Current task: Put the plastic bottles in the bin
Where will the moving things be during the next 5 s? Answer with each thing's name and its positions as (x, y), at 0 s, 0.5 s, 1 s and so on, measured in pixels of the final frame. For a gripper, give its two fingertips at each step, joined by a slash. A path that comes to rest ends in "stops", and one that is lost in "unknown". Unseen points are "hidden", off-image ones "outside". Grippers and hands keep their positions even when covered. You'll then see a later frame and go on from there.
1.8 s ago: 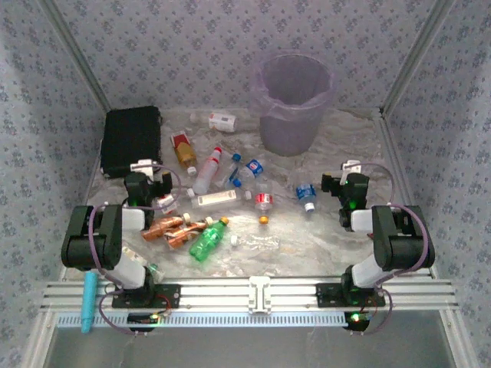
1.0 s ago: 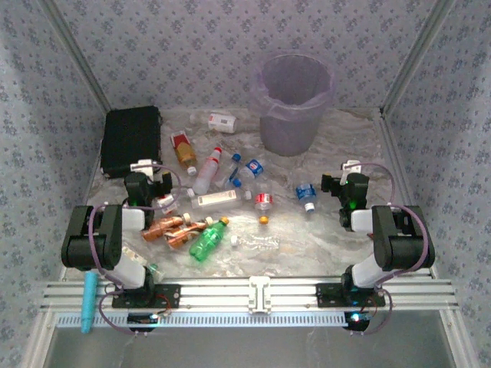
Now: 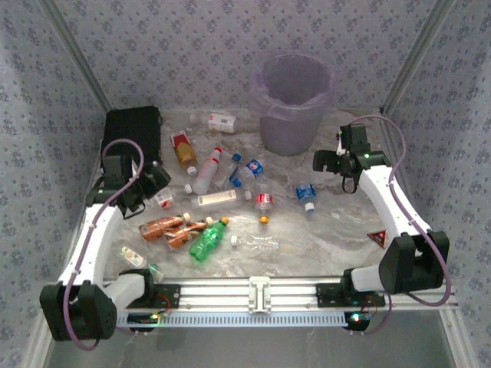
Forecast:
clear bottle with red and white label: (157, 201) (157, 199) (157, 199) (157, 201) (139, 173) (201, 148) (219, 140) (238, 118) (268, 82) (290, 65) (291, 77)
robot's left gripper: (143, 196)/(164, 178) (153, 213)/(155, 186) (156, 214)/(153, 188) (155, 209)/(153, 193) (139, 181)/(142, 165) (204, 148)/(211, 140) (217, 143)/(223, 134) (212, 141)/(222, 127) (182, 162)/(201, 146) (163, 179)/(184, 161) (160, 187)/(181, 169)
robot's right gripper: (320, 162)/(348, 166) (316, 167)/(345, 170) (319, 170)/(348, 172) (318, 170)/(347, 171) (290, 158)/(318, 154) (233, 157)/(252, 150) (226, 154)/(237, 153) (232, 145)/(241, 145) (276, 83)/(289, 84) (290, 87)/(301, 89) (287, 93)/(301, 93)

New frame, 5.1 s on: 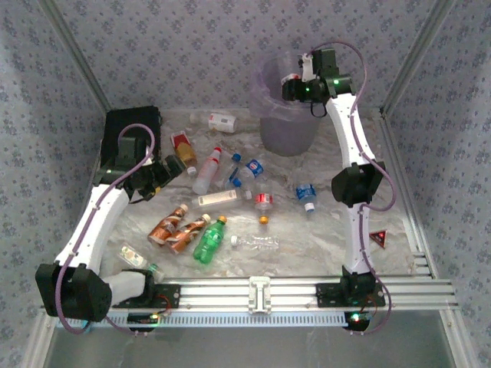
clear bottle with red and white label: (291, 77) (290, 102) (290, 119) stops
blue-label bottle with white cap: (305, 190) (305, 190) (305, 190) (305, 190) (304, 190) (304, 189) (307, 168) (306, 109) (302, 84) (299, 101) (295, 118)
robot's left gripper: (160, 187)/(181, 170) (160, 189)/(181, 171) (160, 191)/(181, 174) (159, 196)/(180, 179) (143, 218)/(167, 200) (136, 240)/(157, 217) (136, 241)/(153, 215) (133, 246)/(151, 221) (132, 254)/(151, 229) (129, 263)/(147, 237) (131, 265)/(146, 239)
robot's right gripper: (286, 93)/(302, 93) (285, 92)/(305, 92) (292, 74)/(317, 71) (297, 158)/(322, 154) (293, 193)/(316, 191) (293, 196)/(311, 195) (299, 186)/(315, 185) (298, 109)/(316, 107) (297, 85)/(313, 85) (284, 95)/(309, 94) (282, 78)/(307, 76)

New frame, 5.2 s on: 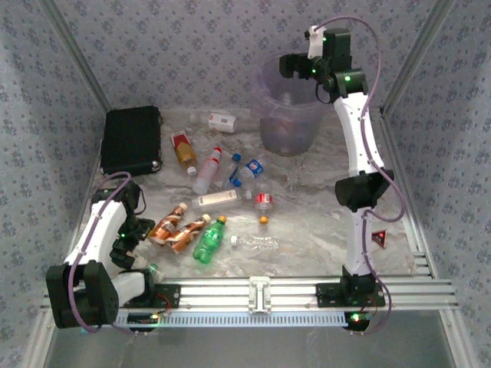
clear bottle with green neck band: (138, 261) (139, 259) (139, 237) (139, 215) (170, 176) (202, 155) (223, 154) (235, 153) (249, 132) (275, 93) (294, 70)
brown coffee bottle: (166, 225) (162, 224) (162, 221) (162, 218) stops
robot's left gripper: (132, 266)/(146, 240) (135, 273)/(150, 252) (144, 271)/(153, 255) (141, 242)/(150, 227) (162, 182)/(172, 171) (222, 156)/(231, 156) (238, 155)/(245, 158) (242, 151)/(248, 155) (235, 145)/(248, 152) (214, 157)/(233, 162) (183, 164)/(206, 163)
robot's right gripper: (284, 62)/(311, 59) (290, 54)/(320, 48) (291, 60)/(320, 54) (296, 80)/(324, 74) (287, 119)/(311, 117) (256, 124)/(277, 123) (229, 132)/(245, 131) (226, 134)/(234, 134) (236, 118)/(245, 118) (277, 64)/(292, 65) (300, 41)/(313, 47)

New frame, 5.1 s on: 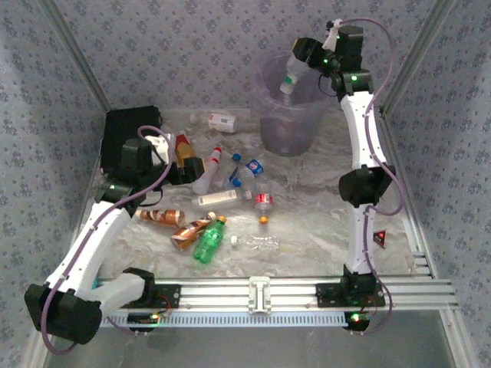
clear bottle with green neck band: (298, 65) (284, 87) (278, 108) (278, 119) stops
square clear bottle with cream label: (219, 199) (219, 199) (219, 199) (219, 199) (219, 199) (219, 199) (219, 199) (223, 199) (222, 198) (224, 189) (232, 175)
robot's left gripper: (179, 167)/(202, 164) (161, 180)/(184, 171) (154, 185)/(177, 174) (151, 189)/(175, 177) (150, 200)/(175, 187) (200, 184)/(220, 193) (208, 187)/(225, 199) (216, 189)/(229, 200) (220, 195)/(230, 204) (222, 167)/(233, 176) (233, 158)/(243, 164)
robot's right gripper: (296, 46)/(309, 52) (277, 80)/(290, 86) (268, 93)/(285, 99) (270, 94)/(289, 99) (287, 65)/(310, 68) (297, 115)/(321, 116) (308, 151)/(330, 154) (312, 152)/(335, 155) (316, 151)/(338, 156) (291, 149)/(310, 153) (245, 143)/(263, 146)

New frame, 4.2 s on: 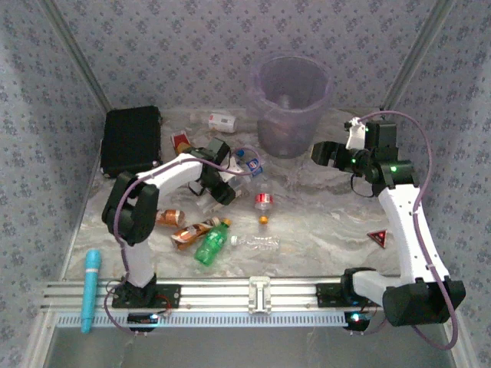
square clear bottle with cream label: (220, 197) (227, 183) (234, 169) (244, 149) (265, 105) (289, 75) (304, 76) (299, 88) (293, 97) (290, 107) (290, 107)
robot's left gripper: (220, 191)/(229, 200) (226, 155)/(237, 163) (236, 157)/(246, 163) (234, 151)/(249, 159) (221, 151)/(241, 163) (204, 178)/(225, 186) (197, 186)/(219, 192) (197, 185)/(217, 190) (197, 185)/(218, 191) (219, 188)/(236, 205) (244, 219)/(253, 246)
robot's right gripper: (314, 151)/(336, 156) (267, 148)/(285, 151) (241, 140)/(257, 144) (239, 135)/(249, 138) (260, 92)/(271, 94) (294, 48)/(310, 49) (301, 69)/(316, 70) (298, 87)/(312, 87) (290, 87)/(313, 87) (296, 73)/(323, 71) (315, 114)/(342, 115)

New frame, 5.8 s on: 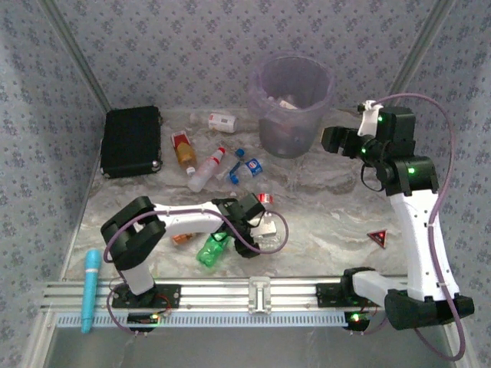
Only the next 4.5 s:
small clear unlabelled bottle: (257, 242) (260, 237) (246, 188) (242, 170) (243, 165) (266, 109) (290, 84) (295, 94) (292, 104) (290, 111)
robot's left gripper: (251, 235)/(256, 252) (256, 227)/(260, 241) (237, 181)/(247, 191) (240, 174)/(249, 182) (237, 170)/(249, 180) (221, 175)/(240, 188) (203, 201)/(223, 211) (203, 219)/(223, 230) (203, 229)/(224, 240) (205, 231)/(226, 242)
robot's right gripper: (327, 134)/(353, 137) (329, 136)/(355, 139) (275, 156)/(292, 156) (241, 166)/(255, 165) (239, 160)/(247, 160) (261, 106)/(270, 106) (290, 61)/(302, 62) (291, 94)/(302, 95) (283, 99)/(301, 99) (284, 88)/(305, 90)

